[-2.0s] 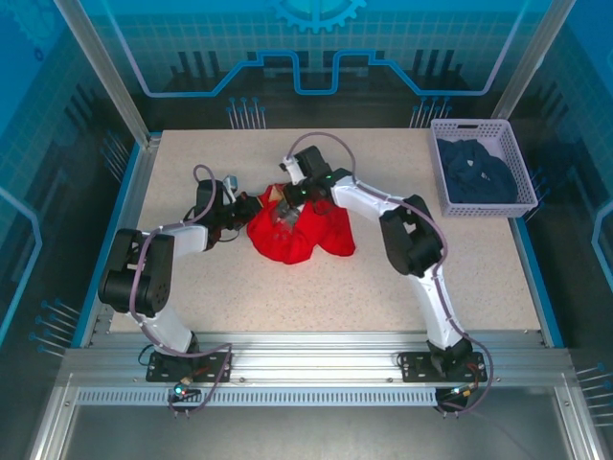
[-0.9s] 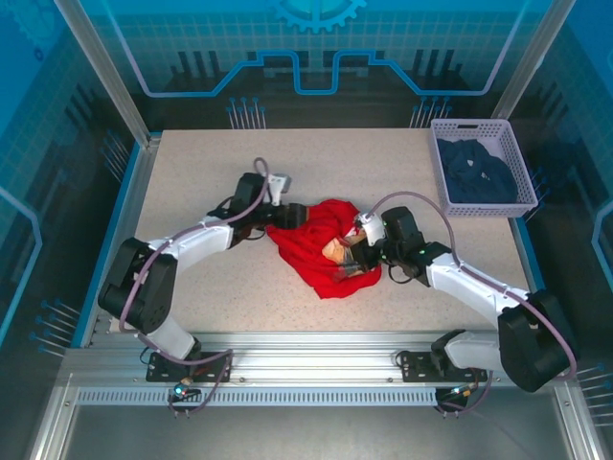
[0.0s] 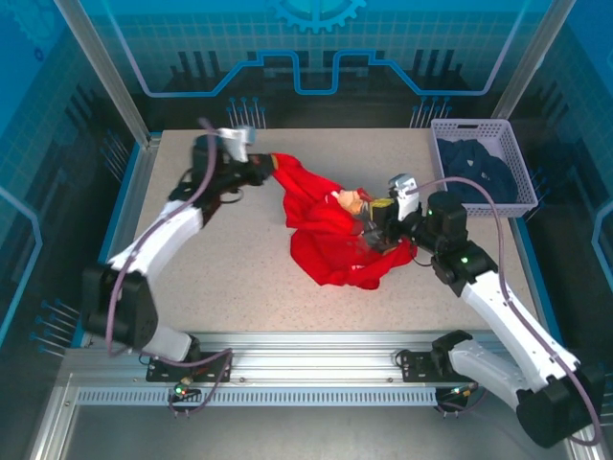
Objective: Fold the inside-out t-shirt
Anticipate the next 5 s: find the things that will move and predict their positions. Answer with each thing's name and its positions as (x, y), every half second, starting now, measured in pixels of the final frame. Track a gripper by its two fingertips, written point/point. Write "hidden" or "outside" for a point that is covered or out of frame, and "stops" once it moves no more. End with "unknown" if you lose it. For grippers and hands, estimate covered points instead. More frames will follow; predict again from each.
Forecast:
red printed t-shirt: (339, 229) (336, 238) (334, 245) (333, 245) (317, 235) (301, 225) (294, 218) (300, 217) (301, 214) (302, 212) (303, 209)
robot's left gripper: (278, 162)/(278, 162) (277, 173)/(277, 173) (278, 170)/(279, 170) (278, 170)/(278, 170) (244, 115)/(244, 115) (258, 143)/(259, 143) (262, 145)/(262, 146) (261, 144)/(261, 144) (244, 113)/(244, 113) (263, 141)/(264, 141) (271, 149)/(271, 149)
robot's right gripper: (372, 205)/(372, 205) (366, 245)/(374, 241) (326, 208)/(342, 201) (316, 204)/(317, 204) (355, 146)/(356, 146) (321, 240)/(330, 228) (310, 192)/(327, 188) (324, 202)/(324, 201) (391, 196)/(398, 196) (330, 215)/(343, 209) (291, 223)/(300, 212)

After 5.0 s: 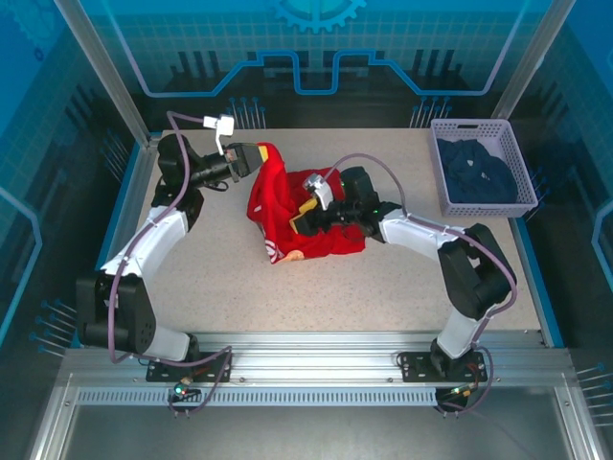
red printed t-shirt: (303, 209) (307, 203) (333, 179) (360, 173) (366, 168) (338, 196) (316, 224) (312, 226) (320, 228) (322, 230) (323, 232)
robot's left gripper: (271, 149)/(271, 149) (269, 148)/(269, 148) (262, 131)/(263, 131) (296, 109)/(297, 109) (333, 156)/(333, 156) (286, 184)/(286, 184) (269, 236)/(270, 236) (261, 252)/(261, 252) (240, 279)/(255, 274) (284, 261)/(304, 268) (313, 261)/(317, 263)
robot's right gripper: (291, 223)/(300, 211) (295, 210)/(295, 210) (386, 119)/(387, 119) (432, 98)/(433, 98) (434, 47)/(435, 47) (296, 103)/(299, 100) (302, 243)/(316, 233) (290, 248)/(298, 242) (337, 232)/(337, 232) stops

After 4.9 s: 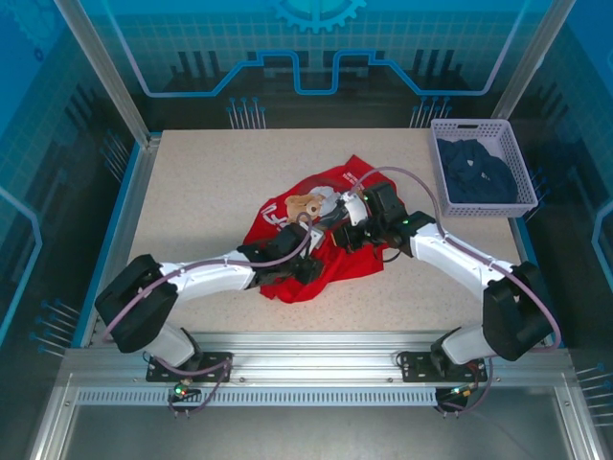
red printed t-shirt: (323, 232) (324, 234) (326, 237) (328, 236) (325, 239) (326, 239) (327, 239) (328, 239) (327, 244) (326, 250) (325, 255)
robot's left gripper: (309, 262)/(318, 267) (317, 249)/(318, 249) (312, 254)/(313, 254) (303, 249)/(303, 249) (263, 237)/(278, 240) (289, 257)/(306, 259) (300, 250)/(312, 250) (311, 248)/(311, 248) (314, 253)/(315, 253) stops
robot's right gripper: (334, 237)/(334, 237) (343, 234)/(344, 234) (335, 253)/(349, 242) (334, 251)/(334, 251) (326, 241)/(326, 241) (324, 240)/(324, 240) (324, 240)/(325, 239) (342, 226)/(342, 226) (350, 229)/(358, 227) (334, 255)/(342, 249) (334, 257)/(335, 257)

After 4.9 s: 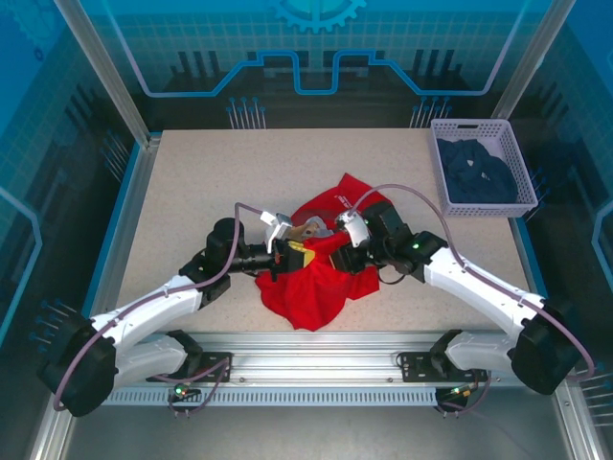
robot's left gripper: (313, 254)/(313, 254) (305, 245)/(306, 245) (290, 231)/(299, 237) (305, 230)/(317, 241) (326, 231)/(326, 231) (323, 232)/(323, 232) (317, 230)/(317, 230) (316, 227)/(316, 227) (309, 220)/(309, 220) (310, 224)/(310, 224) (308, 227)/(308, 227)
robot's right gripper: (332, 259)/(336, 256) (347, 228)/(347, 228) (341, 211)/(341, 211) (337, 210)/(337, 209) (339, 214)/(339, 214) (348, 209)/(349, 208) (338, 230)/(349, 221) (336, 242)/(336, 242) (346, 251)/(350, 248) (340, 233)/(350, 224) (333, 220)/(333, 220)

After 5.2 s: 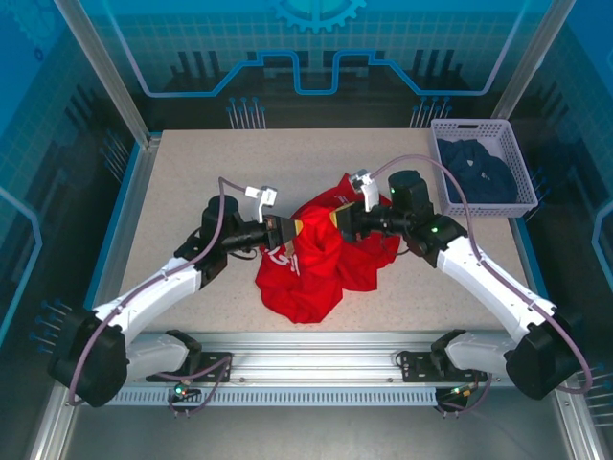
robot's left gripper: (301, 224)/(302, 225) (294, 234)/(306, 243) (312, 237)/(314, 238) (300, 231)/(300, 231) (284, 229)/(287, 231) (281, 228)/(303, 241) (277, 217)/(295, 224) (271, 220)/(275, 221) (281, 225)/(282, 225) (296, 239)/(296, 239) (285, 245)/(285, 245)
robot's right gripper: (332, 215)/(332, 215) (324, 207)/(324, 207) (323, 206)/(324, 206) (336, 204)/(336, 204) (327, 204)/(328, 204) (310, 211)/(310, 211) (310, 209)/(310, 209) (315, 205)/(315, 205) (327, 202)/(327, 202) (337, 200)/(337, 200) (326, 203)/(326, 203)

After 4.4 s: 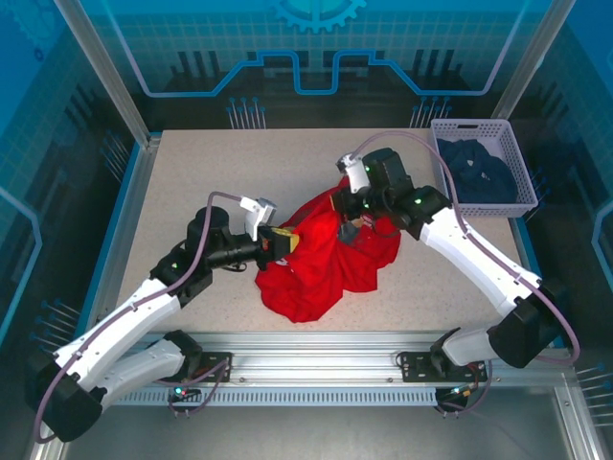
red printed t-shirt: (327, 249) (327, 249) (327, 249) (327, 250) (327, 250) (327, 251) (326, 251) (325, 251) (336, 205) (333, 216) (330, 228)
robot's left gripper: (297, 238)/(298, 239) (282, 241)/(282, 241) (282, 243)/(298, 250) (286, 244)/(296, 248) (294, 246)/(295, 246) (292, 255)/(292, 255) (279, 245)/(279, 245) (270, 237)/(270, 237) (277, 149)/(277, 149) (260, 228)/(261, 228) (259, 225)/(280, 223)
robot's right gripper: (334, 199)/(334, 199) (331, 204)/(331, 204) (319, 202)/(320, 202) (318, 203)/(319, 203) (334, 200)/(334, 200) (333, 206)/(343, 203) (322, 221)/(334, 217) (313, 234)/(315, 233) (351, 150)/(351, 150) (323, 266)/(331, 259) (352, 199)/(368, 197)

